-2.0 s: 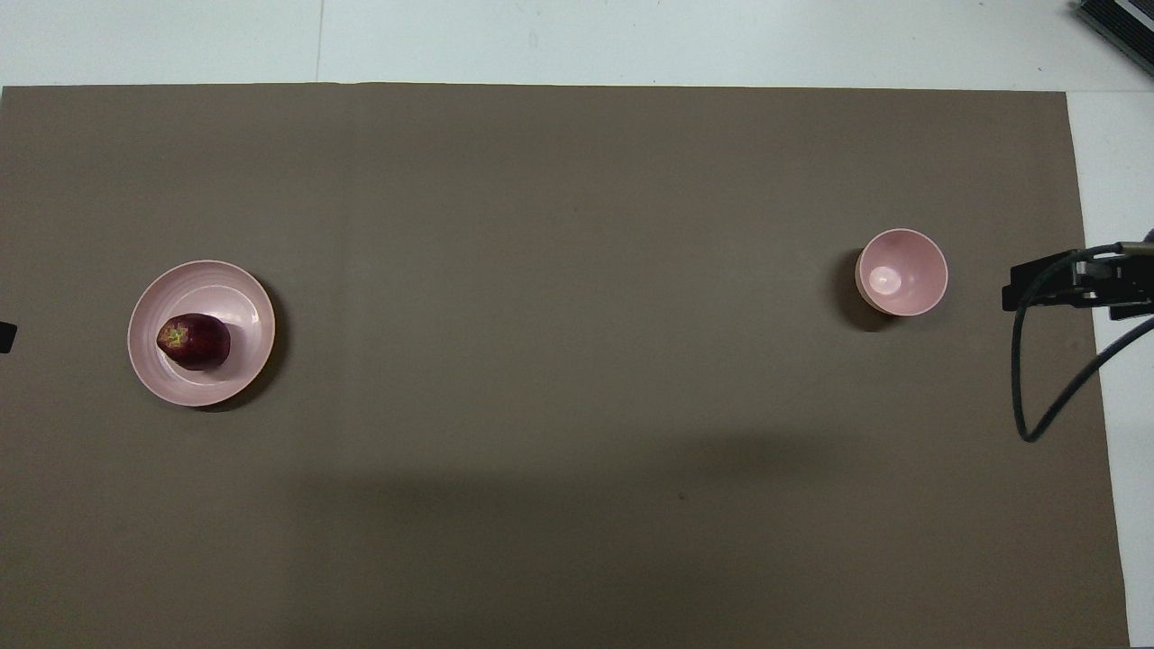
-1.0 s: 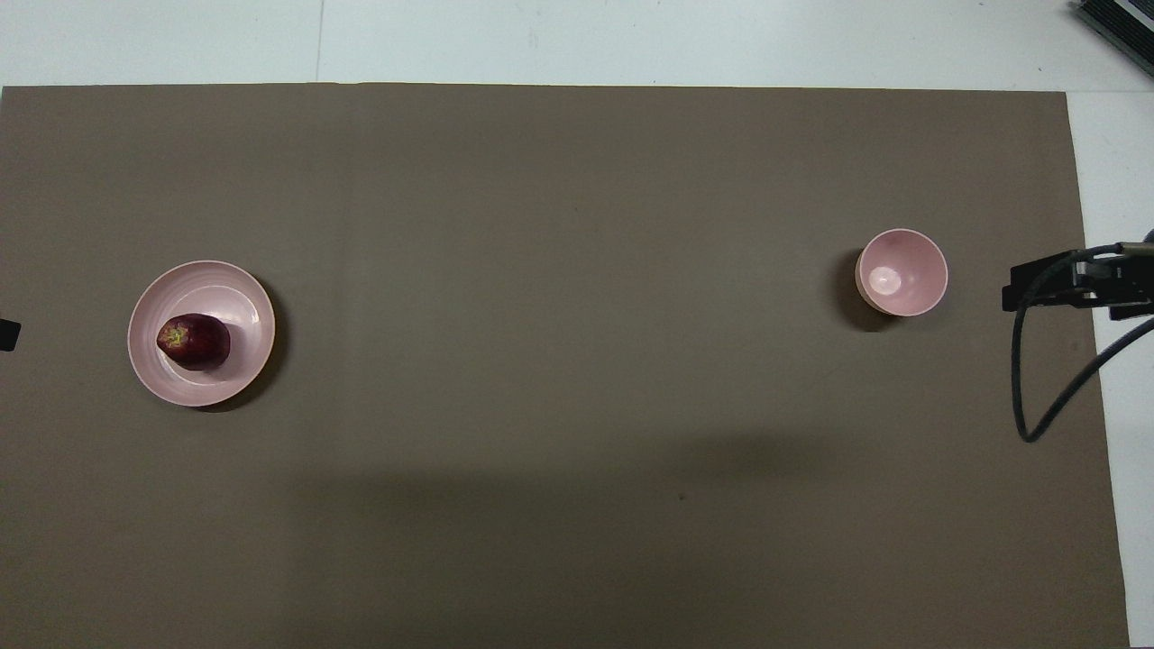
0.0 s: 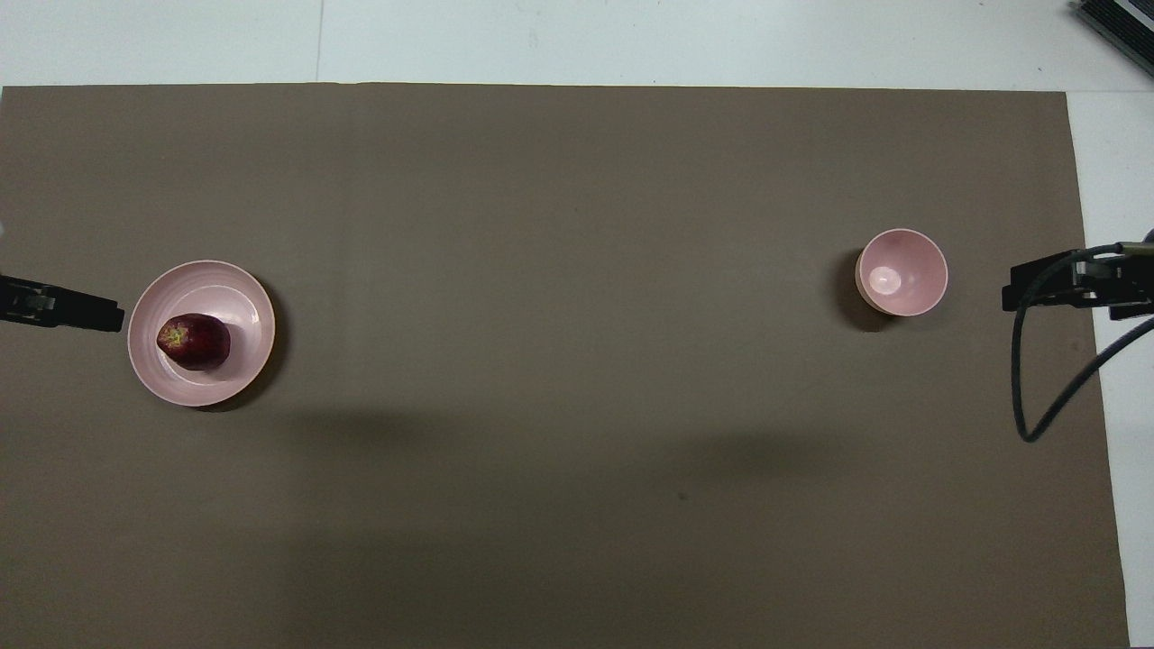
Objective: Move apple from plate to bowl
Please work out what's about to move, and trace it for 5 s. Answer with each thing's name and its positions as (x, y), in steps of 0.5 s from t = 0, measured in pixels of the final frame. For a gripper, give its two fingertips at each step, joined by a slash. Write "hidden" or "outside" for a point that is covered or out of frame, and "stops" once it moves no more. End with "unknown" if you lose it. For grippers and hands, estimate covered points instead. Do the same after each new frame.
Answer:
dark red apple: (195, 341) (195, 341) (195, 341) (195, 341) (193, 341) (191, 341) (203, 332) (277, 305) (386, 283) (461, 291) (500, 311)
robot's left gripper: (116, 320)/(25, 307) (159, 332)/(77, 319) (191, 343)/(117, 331) (210, 331)/(141, 322) (213, 337)/(147, 329) (213, 336)/(161, 329) (238, 311)/(190, 314) (318, 285)/(282, 298) (393, 264)/(366, 284) (471, 276)/(443, 297) (521, 317)/(489, 333)
robot's right gripper: (1111, 309)/(1010, 300) (1111, 309)/(1010, 300) (1110, 309)/(1009, 300) (1106, 309)/(1006, 300) (1073, 324)/(978, 310) (1006, 347)/(919, 319) (932, 379)/(862, 322) (805, 406)/(757, 331) (679, 398)/(655, 317) (592, 371)/(587, 294) (553, 353)/(556, 279)

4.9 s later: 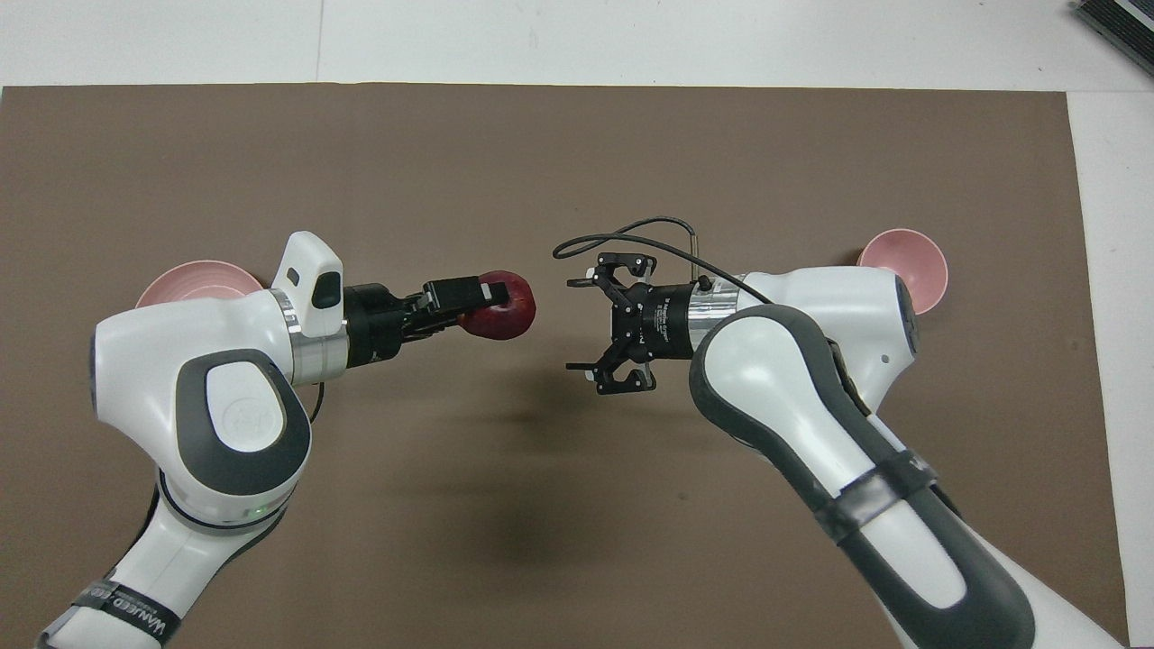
dark red apple: (496, 305) (513, 327) (522, 333) (528, 336) (530, 329) (594, 298) (687, 266) (803, 250) (900, 235) (910, 236) (902, 254)
robot's left gripper: (515, 310)/(483, 327) (526, 317)/(493, 333) (533, 321)/(499, 336) (537, 320)/(503, 335) (539, 317)/(497, 337) (501, 313)/(454, 326) (398, 307)/(341, 309) (277, 316)/(208, 303) (156, 287)/(64, 266) (77, 310)/outside (73, 311)/outside
robot's right gripper: (559, 353)/(562, 280) (551, 354)/(553, 280) (526, 374)/(524, 300) (519, 365)/(518, 304) (533, 348)/(533, 288) (624, 309)/(614, 250) (727, 274)/(702, 225) (851, 249)/(810, 221) (934, 226)/(881, 212) (929, 237)/(876, 228) (921, 264)/(871, 256)

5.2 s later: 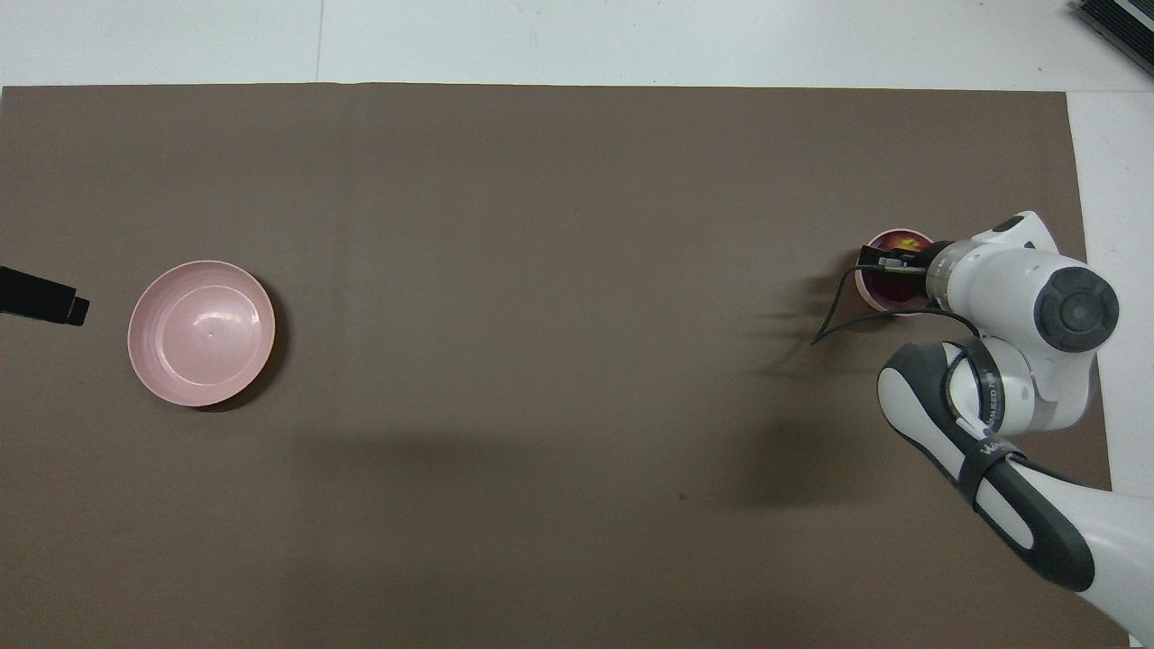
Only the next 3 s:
robot's right gripper: (933, 262)/(870, 252) (972, 266)/(900, 255) (1000, 269)/(921, 259) (1057, 306)/(964, 294) (1101, 321)/(1002, 313) (1115, 323)/(1013, 315) (1137, 336)/(1030, 328)

